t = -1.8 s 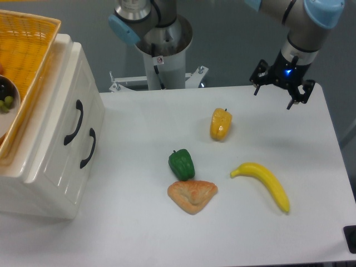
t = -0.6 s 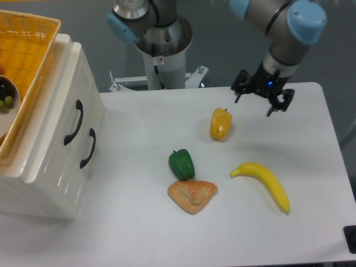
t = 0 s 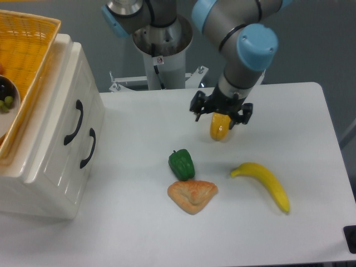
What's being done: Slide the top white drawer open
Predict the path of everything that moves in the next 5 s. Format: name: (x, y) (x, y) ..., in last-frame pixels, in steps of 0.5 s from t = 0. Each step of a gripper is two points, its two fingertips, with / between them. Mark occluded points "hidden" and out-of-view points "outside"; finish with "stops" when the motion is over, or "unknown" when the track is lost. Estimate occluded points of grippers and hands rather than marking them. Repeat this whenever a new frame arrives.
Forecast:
gripper: (230, 126)/(200, 117) (203, 136)/(172, 129) (166, 137)/(135, 131) (147, 135)/(115, 130) (133, 135)/(101, 129) (123, 134)/(91, 127) (118, 133)/(85, 125) (116, 129)/(84, 121) (111, 129)/(79, 120) stops

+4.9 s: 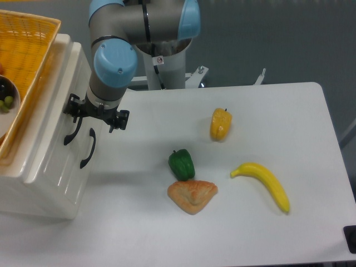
white drawer with black handle: (27, 119) (27, 119) (27, 119) (27, 119) (30, 119) (37, 120) (46, 121) (57, 122) (66, 122) (71, 123) (77, 123)
gripper: (110, 129)/(77, 120) (110, 130)/(77, 121) (110, 130)/(77, 121) (111, 131)/(79, 122) (113, 132)/(80, 124) (120, 133)/(88, 125) (131, 135)/(98, 128) (142, 136)/(110, 129) (152, 136)/(120, 129) (156, 136)/(125, 129) (162, 136)/(131, 130)

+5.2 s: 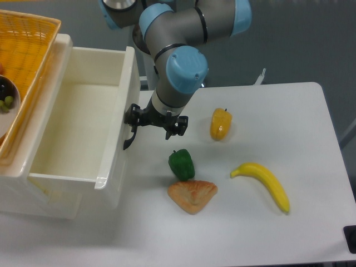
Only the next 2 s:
white drawer with black handle: (80, 123) (87, 124) stops
gripper: (165, 136)/(134, 129) (173, 136)/(142, 129) (177, 137)/(146, 130) (184, 137)/(152, 131) (201, 137)/(169, 129)

